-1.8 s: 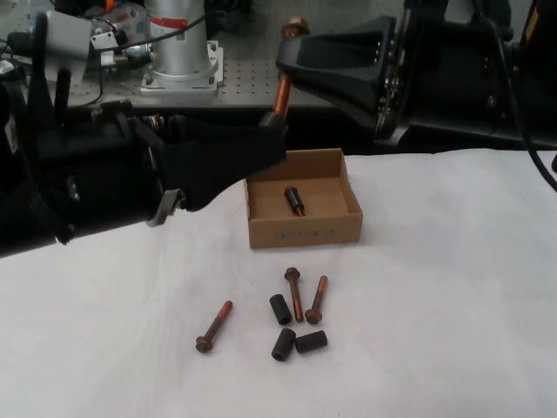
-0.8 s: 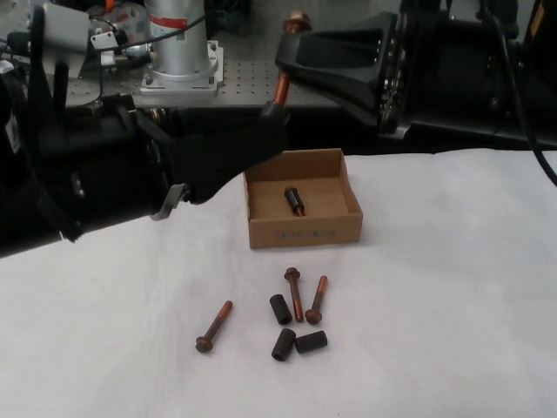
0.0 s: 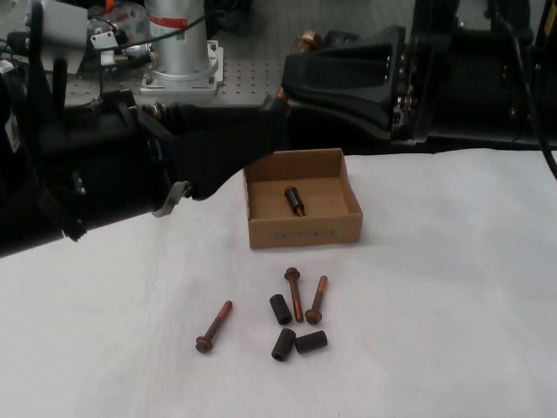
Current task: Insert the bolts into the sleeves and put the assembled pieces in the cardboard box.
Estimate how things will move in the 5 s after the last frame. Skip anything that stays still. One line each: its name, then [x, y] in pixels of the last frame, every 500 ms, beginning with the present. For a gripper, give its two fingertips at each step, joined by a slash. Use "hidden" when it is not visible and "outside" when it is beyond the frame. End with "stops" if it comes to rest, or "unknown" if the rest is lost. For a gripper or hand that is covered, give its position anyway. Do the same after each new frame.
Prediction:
copper bolt: [292, 75] [294, 77] [297, 85] [289, 106] [274, 133] [289, 152] [321, 160] hidden hidden [338, 199] [331, 201]
black sleeve: [268, 118] [270, 115] [275, 120] [275, 130] [270, 140] [291, 149] [322, 159] hidden hidden [337, 198] [331, 199]
robot's left gripper: [252, 73]/[261, 101] [253, 62]/[262, 90] [256, 69]/[266, 97] [266, 80]/[274, 107] [251, 54]/[261, 81] [282, 109]/[284, 131] [324, 136]/[322, 151] [315, 161]/[312, 173] [307, 151]/[299, 179] [291, 150]/[291, 151] [225, 205]/[225, 205]
robot's right gripper: [288, 76]/[289, 80] [285, 83]/[286, 88] [288, 96]/[289, 100] [286, 117]/[293, 135] [287, 135]/[292, 152] [427, 223]/[437, 230] [517, 305]/[519, 304] [515, 305]/[517, 304] [515, 307]/[517, 306] [518, 313]/[520, 313] [524, 326]/[525, 325]

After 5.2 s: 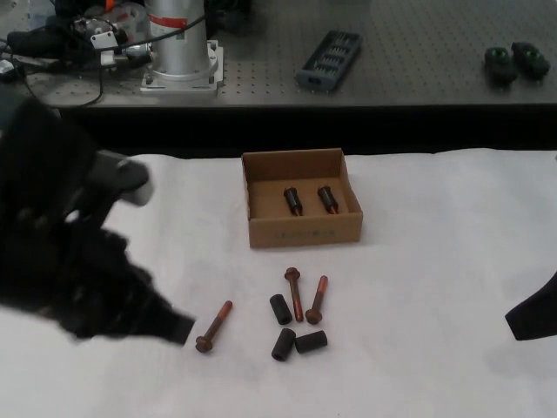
black sleeve: [311, 341] [311, 341] [311, 341] [311, 341] hidden hidden hidden hidden hidden [348, 326] [393, 320]
robot's left gripper: [179, 266]/[179, 267] [120, 275]/[120, 276] [123, 263]/[123, 265] [126, 249]/[126, 250] [126, 249]/[126, 250] [126, 249]/[126, 250] [126, 249]/[126, 250] [126, 249]/[126, 250] [126, 249]/[126, 250] [125, 256]/[125, 257] [156, 270]/[145, 306]
robot's right gripper: [524, 326]/[526, 326] [517, 311]/[519, 311] [443, 223]/[457, 200] [345, 322]/[349, 292] [328, 327]/[323, 296] [328, 362]/[320, 335] [321, 359]/[313, 333] [321, 359]/[313, 337] [324, 349]/[320, 340] [331, 330]/[332, 319] [395, 330]/[399, 318]

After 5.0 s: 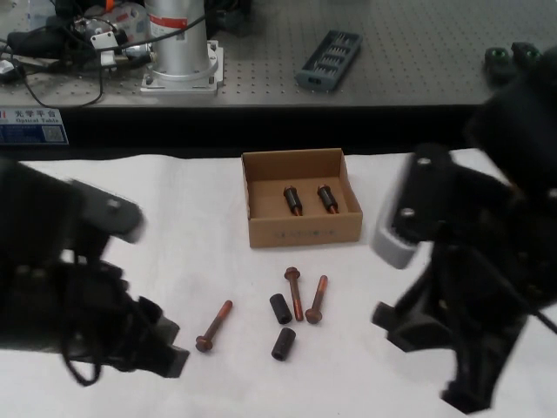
black sleeve: [393, 320] [405, 314] [418, 308] [414, 318] [414, 320] [408, 318] [399, 317] [400, 327] [411, 342] [414, 347] [416, 350]
copper bolt: [214, 327] [214, 327] [214, 327] [213, 327] [217, 330] [225, 344] [226, 358] stops
robot's left gripper: [156, 270]/[145, 306] [219, 276]/[205, 297] [226, 277]/[212, 297] [230, 306]/[216, 326] [228, 312]/[216, 323] [229, 323]/[215, 321] [232, 338]/[228, 326] [250, 339]/[233, 310] [215, 297]/[180, 333] [236, 302]/[252, 340] [232, 306]/[245, 337]
robot's right gripper: [395, 330]/[399, 318] [436, 324]/[440, 311] [432, 325]/[436, 311] [428, 336]/[431, 322] [428, 336]/[431, 322] [422, 327]/[424, 312] [411, 336]/[412, 321] [410, 335]/[413, 321] [427, 361]/[431, 348] [428, 362]/[432, 349] [433, 368]/[436, 354]

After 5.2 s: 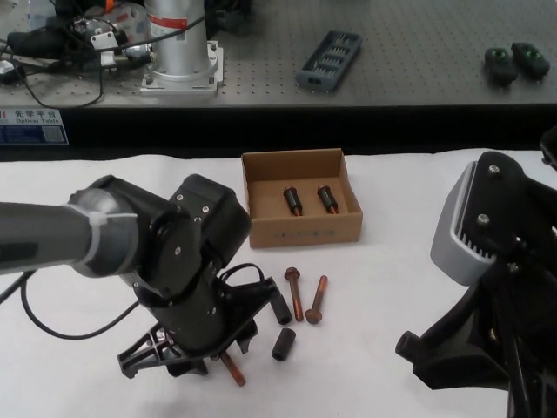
black sleeve: [417, 352] [417, 353] [421, 358] [395, 332] [292, 259] [262, 215] [264, 205] [266, 201] [265, 200] stops
copper bolt: [226, 359] [226, 359] [225, 347] [236, 278] [255, 168] [256, 139] [253, 129] [249, 133] stops
robot's left gripper: [231, 313]/[245, 342] [231, 320]/[246, 344] [237, 326]/[241, 332] [239, 239]/[241, 247] [236, 99]/[239, 109] [260, 82]/[263, 94] [251, 57]/[254, 70] [250, 70]/[252, 82] [248, 68]/[250, 81] stops
robot's right gripper: [433, 368]/[436, 354] [433, 369]/[436, 355] [440, 378]/[443, 365] [401, 340]/[405, 328] [282, 271]/[289, 264] [259, 220]/[266, 216] [263, 216]/[271, 212] [266, 209]/[274, 206] [265, 209]/[273, 206] [264, 210]/[272, 206] [262, 204]/[270, 201]

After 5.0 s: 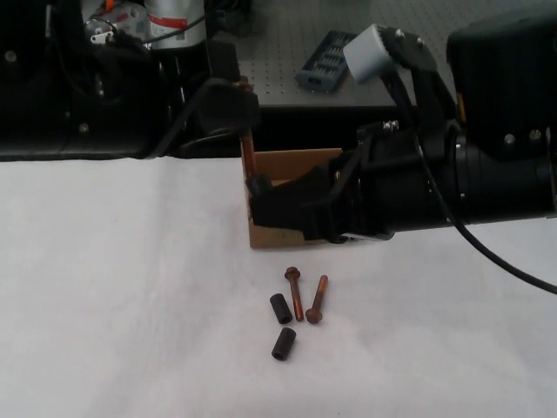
black sleeve: [263, 197] [263, 196] [265, 190] [273, 184] [278, 182] [276, 180] [276, 180] [278, 177] [281, 178] [282, 175] [278, 163]
copper bolt: [246, 130] [246, 130] [253, 133] [263, 133] [267, 132] [264, 129] [262, 130] [262, 128] [263, 127] [263, 126] [259, 120]
robot's left gripper: [248, 65]/[250, 78] [247, 65]/[250, 78] [263, 68]/[265, 80] [260, 62]/[262, 75] [261, 58]/[263, 71] [254, 58]/[256, 71] [251, 59]/[253, 72] [249, 58]/[251, 72] [251, 60]/[253, 74] [254, 64]/[256, 78] [247, 55]/[249, 70]
robot's right gripper: [262, 204]/[270, 201] [262, 204]/[270, 202] [263, 194]/[271, 193] [273, 191]/[282, 190] [282, 187]/[289, 187] [280, 182]/[288, 181] [280, 182]/[288, 181] [281, 178]/[289, 177] [284, 180]/[292, 177] [285, 180]/[292, 176] [282, 161]/[290, 157]

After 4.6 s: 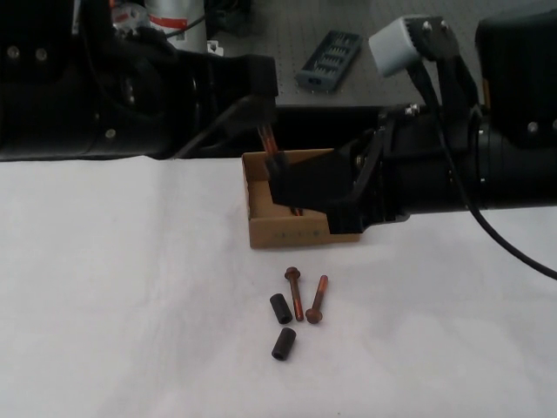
black sleeve: [282, 174] [278, 160] [275, 153] [283, 122] [298, 92] [303, 124] [307, 157] [308, 186] [310, 199] stops
copper bolt: [263, 126] [258, 118] [263, 129] [280, 118] [303, 109] [307, 137] [310, 165] [309, 192] [311, 201] stops
robot's left gripper: [253, 64]/[256, 78] [244, 56]/[246, 70] [251, 70]/[254, 84] [231, 79]/[237, 147] [216, 103]/[221, 171] [28, 90]/[35, 171] outside outside outside outside [50, 213]/[48, 279]
robot's right gripper: [283, 175]/[291, 171] [282, 161]/[290, 157] [280, 154]/[288, 150] [292, 121]/[299, 117] [298, 95]/[306, 91] [306, 129]/[313, 128] [301, 173]/[307, 173] [300, 192]/[322, 190] [323, 190]/[347, 187] [376, 276]/[403, 265] [436, 351]/[462, 329]

